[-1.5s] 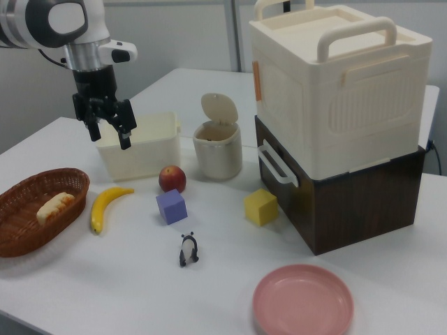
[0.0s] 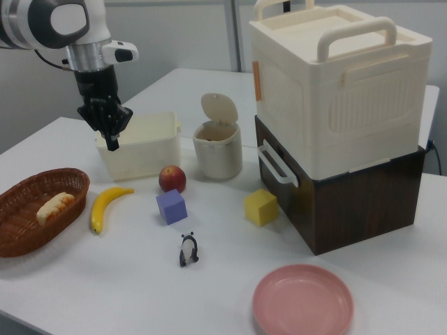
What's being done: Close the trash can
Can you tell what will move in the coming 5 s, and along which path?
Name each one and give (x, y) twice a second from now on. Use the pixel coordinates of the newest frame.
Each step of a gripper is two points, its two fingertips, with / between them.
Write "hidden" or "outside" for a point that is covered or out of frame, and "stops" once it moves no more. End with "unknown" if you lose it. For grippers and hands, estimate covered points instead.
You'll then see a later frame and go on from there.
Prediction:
gripper: (115, 150)/(114, 149) (151, 127)/(151, 127) (191, 92)/(191, 92) (214, 80)/(213, 80) (214, 85)/(214, 85) (216, 80)/(216, 80) (222, 83)/(221, 83) (222, 85)/(222, 85) (224, 94)/(224, 94) (221, 102)/(220, 102) (218, 110)/(218, 110)

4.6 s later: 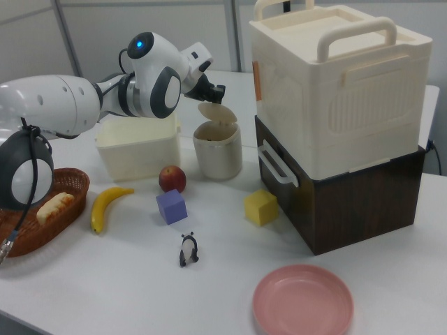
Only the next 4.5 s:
gripper: (220, 102)/(220, 102) (218, 112)/(218, 112) (214, 121)/(214, 121) (215, 132)/(215, 132) (213, 136)/(213, 136) (213, 136)/(213, 136) (199, 106)/(198, 106) (149, 127)/(148, 127) (127, 146)/(103, 144) (139, 145)/(105, 142)

